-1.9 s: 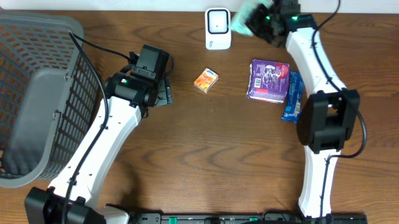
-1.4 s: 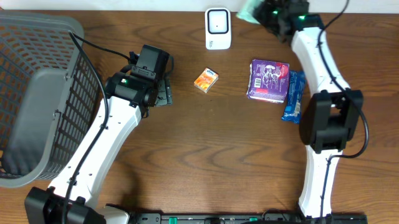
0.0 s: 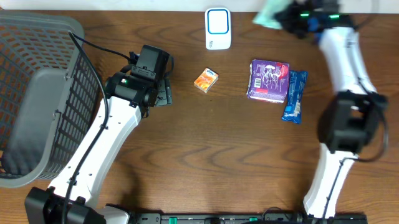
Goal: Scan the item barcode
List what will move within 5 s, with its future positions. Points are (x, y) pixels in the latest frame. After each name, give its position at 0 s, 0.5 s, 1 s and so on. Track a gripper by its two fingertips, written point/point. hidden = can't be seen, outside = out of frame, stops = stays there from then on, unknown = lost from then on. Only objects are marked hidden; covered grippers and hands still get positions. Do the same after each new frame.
mint green wipes packet: (271, 12) (349, 64) (383, 91) (383, 91) (383, 91) (383, 91) (383, 91) (383, 91) hidden (383, 91) (383, 91)
right gripper: (274, 16)/(277, 19) (354, 56)/(358, 62) (347, 58)/(370, 78) (297, 66)/(319, 80) (277, 81)/(293, 88) (290, 90)/(304, 101) (301, 96)/(310, 108) (309, 94)/(310, 105) (330, 86)/(337, 93) (299, 99)/(308, 107) (298, 108)/(303, 114)

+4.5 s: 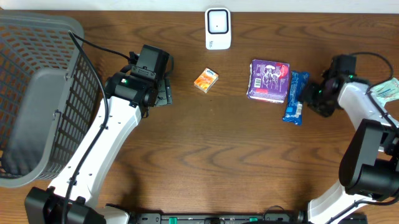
blue Oreo pack: (296, 97) (297, 103) (326, 112) (337, 121) (338, 131) (331, 141) (329, 142) (329, 142) (330, 143) (303, 105) (272, 88)
right gripper: (299, 99)/(308, 107) (298, 108)/(303, 114) (321, 110)/(330, 121) (325, 120)/(338, 131) (319, 126)/(336, 137) (301, 111)/(318, 123) (309, 115)/(336, 135) (312, 124)/(337, 147) (317, 137)/(330, 150) (296, 106)/(302, 112) (268, 90)/(272, 95)

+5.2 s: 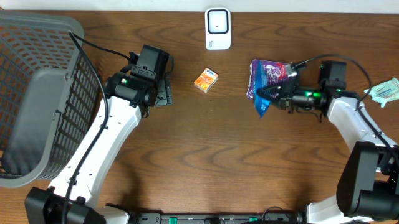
blue Oreo pack: (261, 90) (262, 102) (259, 112) (258, 116) (255, 118) (252, 124) (248, 130) (243, 133) (251, 127) stops
right gripper: (257, 91)/(261, 96) (263, 97)/(269, 103) (270, 95)/(280, 104) (260, 99)/(268, 108) (248, 108)/(255, 116) (241, 118)/(249, 123) (240, 124)/(246, 127) (239, 128)/(244, 130) (240, 124)/(245, 130) (232, 129)/(238, 138) (237, 127)/(243, 134)

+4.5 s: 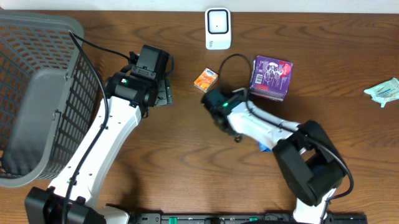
blue Oreo pack: (254, 126) (252, 127) (250, 128) (248, 128) (242, 112) (234, 49) (235, 20) (270, 21) (305, 22) (360, 51) (377, 70)
right gripper: (232, 129)/(238, 138) (237, 127)/(243, 134) (241, 125)/(247, 131) (244, 123)/(249, 127) (238, 109)/(243, 112) (230, 46)/(234, 52) (233, 13)/(237, 20) (268, 11)/(272, 18) (304, 9)/(308, 15) (358, 34)/(362, 41) (357, 50)/(369, 62)

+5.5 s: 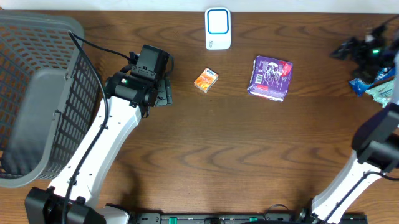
purple and pink pad pack: (270, 78) (270, 78) (276, 71) (283, 64) (271, 72) (259, 80) (257, 82) (255, 84) (238, 47) (225, 23) (264, 22)
right gripper: (331, 55)/(353, 75) (293, 75)/(307, 88) (283, 73)/(290, 82) (288, 59)/(289, 66) (274, 57)/(277, 62) (260, 55)/(265, 58) (266, 69)/(276, 74) (264, 85)/(270, 90) (247, 53)/(252, 58) (232, 32)/(236, 38) (271, 32)/(275, 38)

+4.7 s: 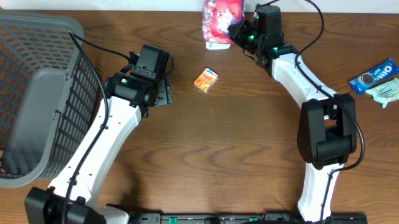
purple and pink pad pack: (223, 20) (291, 24) (354, 63) (350, 68) stops
small orange tissue pack: (206, 80) (206, 80) (206, 80) (206, 80) (206, 80) (205, 80) (204, 79) (205, 76) (216, 60) (215, 52) (230, 28)
right gripper: (228, 29)/(232, 35) (299, 34)/(304, 40) (357, 63)/(365, 72) (333, 58)/(351, 79) (279, 54)/(299, 67) (242, 58)/(260, 67) (221, 70)/(232, 76) (206, 76)/(212, 80) (218, 62)/(222, 65) (216, 54)/(220, 57) (232, 31)/(234, 36)

